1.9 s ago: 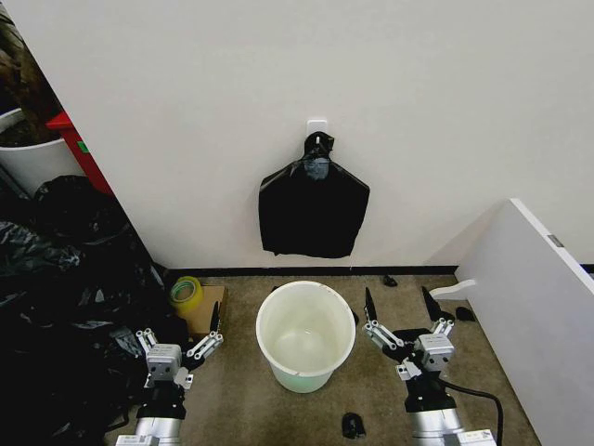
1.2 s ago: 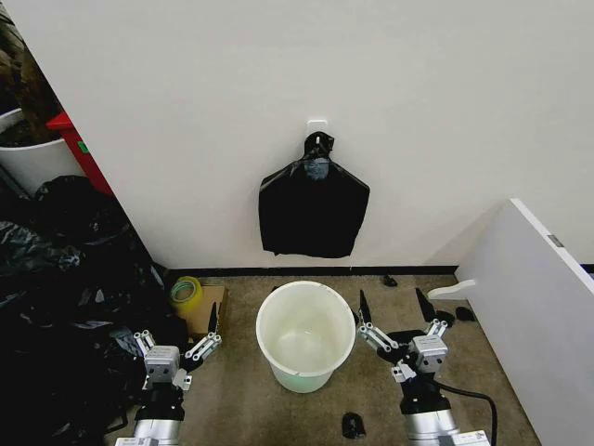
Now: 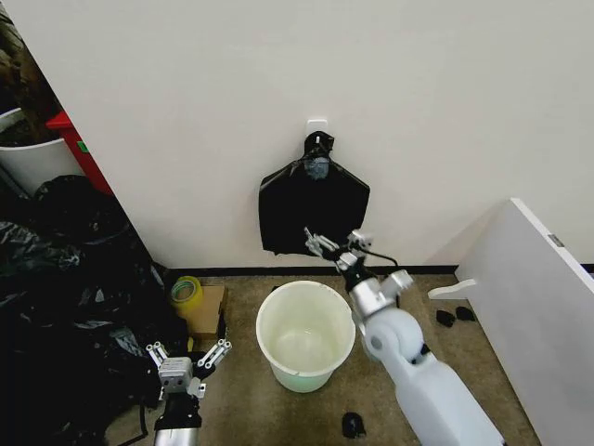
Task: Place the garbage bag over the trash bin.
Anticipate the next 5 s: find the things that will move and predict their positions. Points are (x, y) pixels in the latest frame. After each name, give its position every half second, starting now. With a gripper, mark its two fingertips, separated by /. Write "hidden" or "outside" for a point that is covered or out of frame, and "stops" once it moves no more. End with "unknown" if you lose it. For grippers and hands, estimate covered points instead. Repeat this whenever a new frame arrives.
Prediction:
robot's right gripper: (333, 216)/(304, 217) (329, 192)/(301, 191) (324, 176)/(296, 174) (314, 168)/(300, 167) (316, 169)/(315, 169) (318, 177)/(318, 177) (315, 201)/(315, 201) (328, 197)/(323, 197) (332, 176)/(312, 174) (321, 170)/(308, 168) (317, 168)/(317, 168)

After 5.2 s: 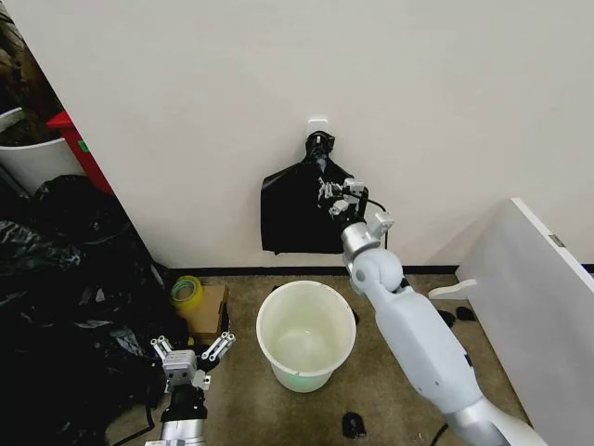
black garbage bag: (314, 206) (314, 214) (313, 222) (306, 233) (310, 239) (303, 234) (311, 231) (312, 230) (312, 230) (314, 230) (318, 230)
robot's left gripper: (175, 309)/(223, 306) (177, 307)/(226, 305) (178, 304)/(228, 304) (176, 304)/(227, 305) (177, 305)/(227, 305) (178, 283)/(228, 287) (219, 228)/(263, 242) (259, 214)/(298, 226) (274, 213)/(309, 227) (274, 219)/(306, 232) (283, 229)/(297, 233)
robot's right gripper: (318, 170)/(318, 170) (315, 226)/(315, 226) (307, 287)/(306, 287) (300, 323)/(300, 323) (296, 340)/(296, 340) (314, 307)/(314, 307) (309, 292)/(308, 292) (309, 290)/(309, 290) (312, 289)/(312, 289) (314, 288)/(314, 288) (317, 285)/(317, 285)

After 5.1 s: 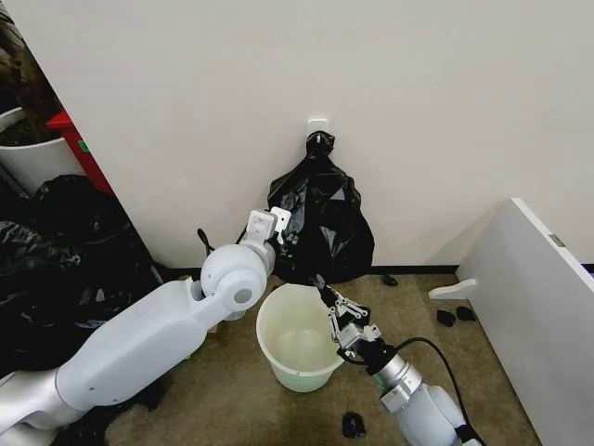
black garbage bag: (319, 230) (318, 231) (317, 232) (316, 233) (315, 233) (313, 232) (313, 231) (315, 233) (315, 239) (319, 267) (318, 284)
robot's left gripper: (284, 230)/(295, 233) (286, 215)/(286, 215) (280, 197)/(280, 197) (280, 219)/(280, 219) (280, 227)/(280, 227) (280, 227)/(280, 227) (281, 226)/(281, 226) (275, 227)/(276, 227) (265, 235)/(265, 235) (276, 264)/(276, 264) (279, 280)/(280, 280)
robot's right gripper: (318, 285)/(317, 285) (323, 280)/(323, 281) (334, 275)/(323, 282) (369, 243)/(334, 258) (345, 231)/(311, 254) (334, 224)/(308, 243) (341, 230)/(332, 236) (342, 236)/(342, 236) (355, 227)/(355, 227) (362, 248)/(362, 248) (358, 268)/(358, 268)

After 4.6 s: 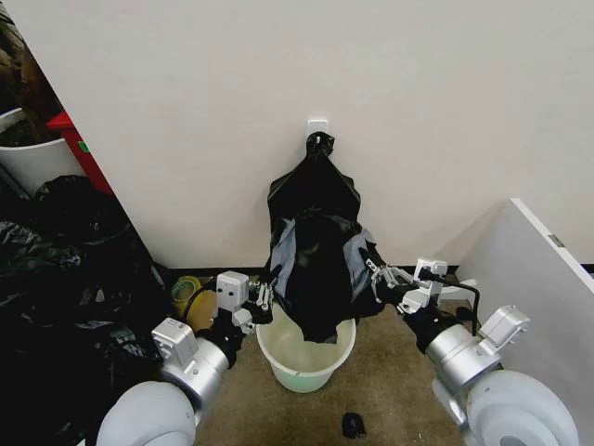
black garbage bag: (320, 273) (318, 287) (315, 300) (312, 316) (308, 335) (305, 350) (305, 351) (304, 352) stops
robot's left gripper: (276, 268)/(277, 268) (278, 279)/(278, 279) (270, 283)/(270, 283) (270, 322)/(270, 322) (250, 351)/(250, 351) (240, 365)/(240, 365) (241, 356)/(241, 356) (234, 354)/(235, 354) (230, 350)/(233, 351) (212, 360)/(239, 363) (197, 345)/(237, 348)
robot's right gripper: (363, 249)/(363, 249) (354, 273)/(354, 273) (339, 287)/(338, 287) (360, 331)/(360, 331) (356, 349)/(356, 349) (355, 361)/(355, 361) (355, 361)/(355, 361) (354, 361)/(353, 361) (361, 365)/(357, 364) (378, 374)/(352, 376) (391, 373)/(352, 384)

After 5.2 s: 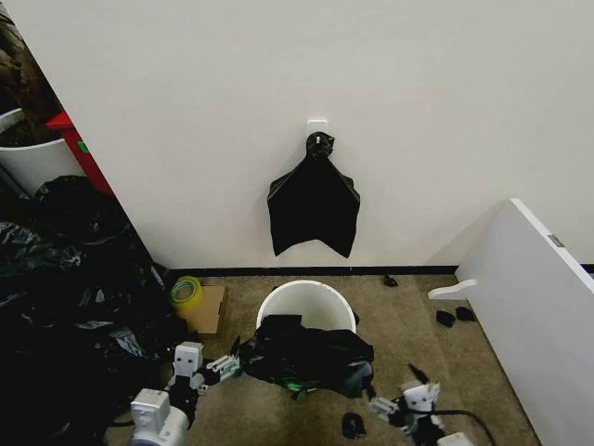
black garbage bag: (305, 357) (306, 359) (306, 359) (306, 359) (306, 359) (305, 358) (301, 352) (295, 342) (302, 335) (300, 326) (288, 325)
pale green trash bin: (305, 335) (305, 335) (305, 335) (305, 335) (305, 335) (305, 334) (305, 330) (305, 324) (317, 317) (321, 315) (313, 320)
robot's left gripper: (197, 333)/(237, 337) (195, 315)/(236, 318) (185, 311)/(228, 312) (181, 318)/(225, 320) (186, 323)/(230, 324) (195, 330)/(238, 331) (196, 331)/(240, 332) (194, 326)/(237, 327) (198, 325)/(241, 326) (198, 320)/(241, 321) (191, 320)/(235, 321)
robot's right gripper: (407, 364)/(368, 376) (428, 342)/(389, 356) (381, 296)/(356, 317) (339, 287)/(321, 311) (322, 280)/(309, 302) (315, 285)/(310, 293) (311, 290)/(311, 291) (325, 285)/(324, 286) (344, 287)/(344, 287) (360, 291)/(359, 291) (350, 304)/(350, 304)

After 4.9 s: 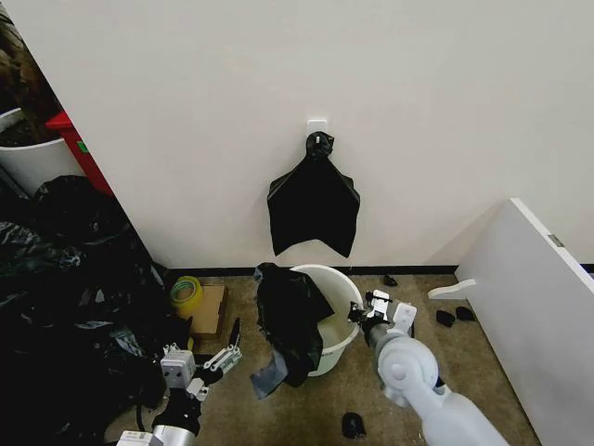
black garbage bag: (290, 323) (279, 330) (278, 332) (278, 332) (278, 332) (279, 332) (279, 331) (279, 330) (281, 324) (284, 320) (286, 319)
pale green trash bin: (315, 319) (304, 324) stops
robot's left gripper: (193, 321)/(236, 321) (190, 321)/(233, 320) (193, 324)/(236, 323) (190, 323)/(233, 322) (133, 306)/(175, 298) (125, 300)/(167, 291) (134, 301)/(174, 293) (140, 301)/(180, 292) (193, 314)/(232, 313) (201, 322)/(237, 318) (235, 320)/(267, 315)
robot's right gripper: (353, 302)/(352, 302) (342, 310)/(341, 310) (346, 314)/(338, 311) (380, 312)/(352, 306) (317, 301)/(281, 315) (274, 310)/(239, 331) (264, 316)/(248, 327) (269, 320)/(269, 320) (305, 306)/(305, 307) (316, 305)/(316, 305) (317, 304)/(317, 304)

